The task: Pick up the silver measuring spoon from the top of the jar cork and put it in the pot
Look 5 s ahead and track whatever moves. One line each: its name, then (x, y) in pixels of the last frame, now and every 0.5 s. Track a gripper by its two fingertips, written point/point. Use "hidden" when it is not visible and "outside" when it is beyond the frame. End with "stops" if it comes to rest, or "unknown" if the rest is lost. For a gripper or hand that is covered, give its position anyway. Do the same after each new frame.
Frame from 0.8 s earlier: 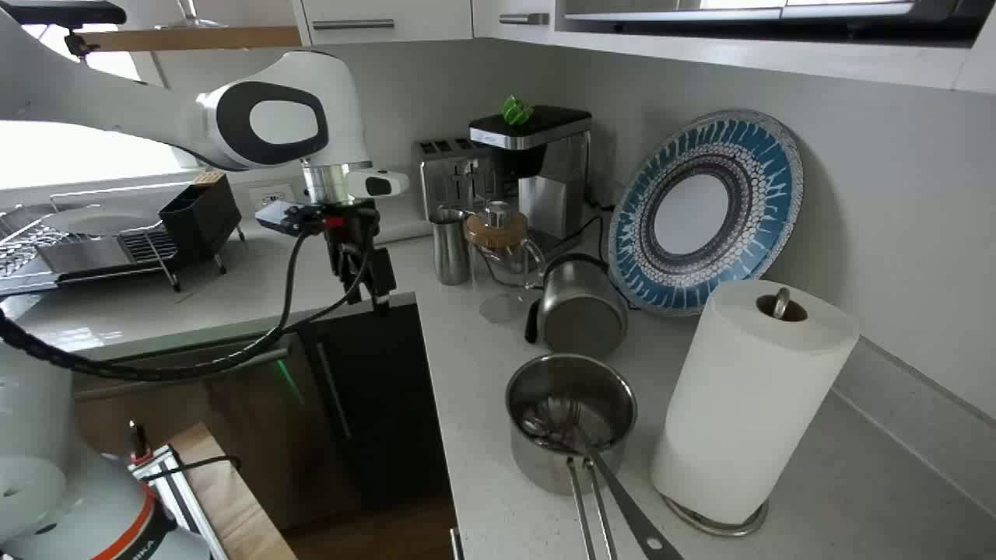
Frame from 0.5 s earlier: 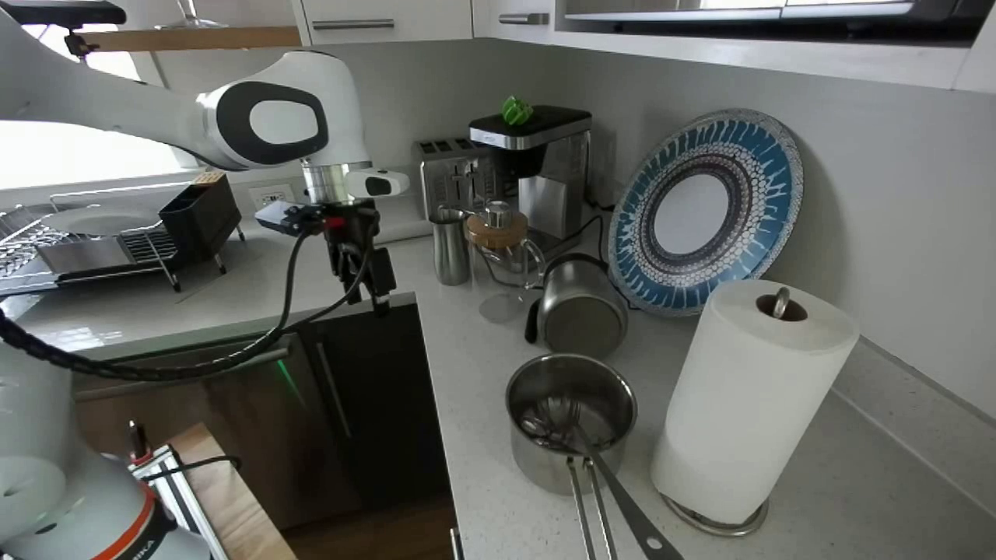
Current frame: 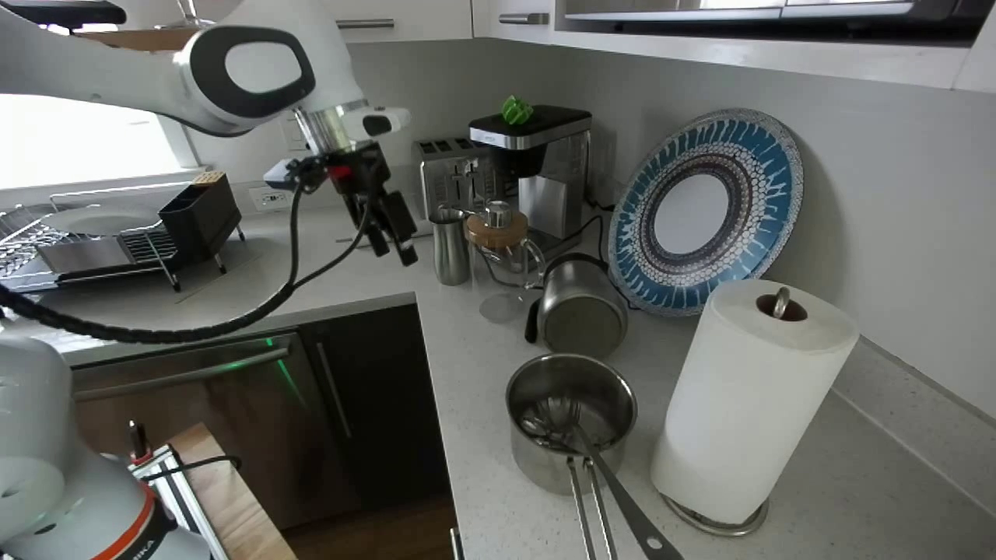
silver measuring spoon: (495, 213) (495, 213) (495, 213) (495, 213) (495, 213) (495, 213) (495, 212) (495, 205) (502, 192) (508, 231) (501, 333)
gripper: (412, 263)/(386, 256) (462, 184)/(434, 186) (467, 215)/(438, 206) (492, 222)/(463, 212) (497, 226)/(470, 205) (512, 220)/(485, 201) (512, 224)/(488, 208) (513, 210)/(496, 201) (521, 193)/(506, 183) (522, 234)/(517, 223) (496, 363)/(507, 345)

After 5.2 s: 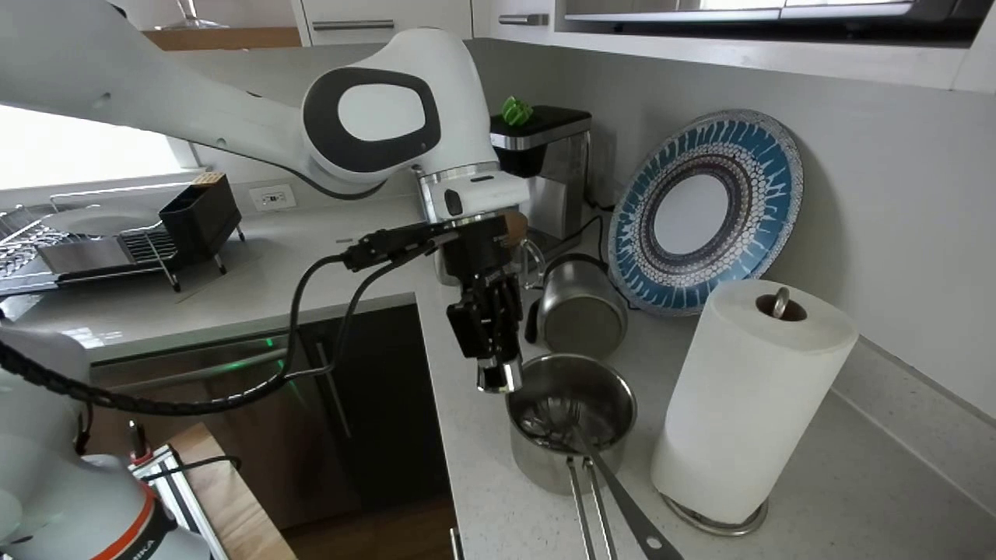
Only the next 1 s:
silver measuring spoon: (498, 375) (528, 402) (559, 395)
gripper: (500, 384)/(515, 365) (528, 412)/(543, 390) (562, 402)/(573, 379)

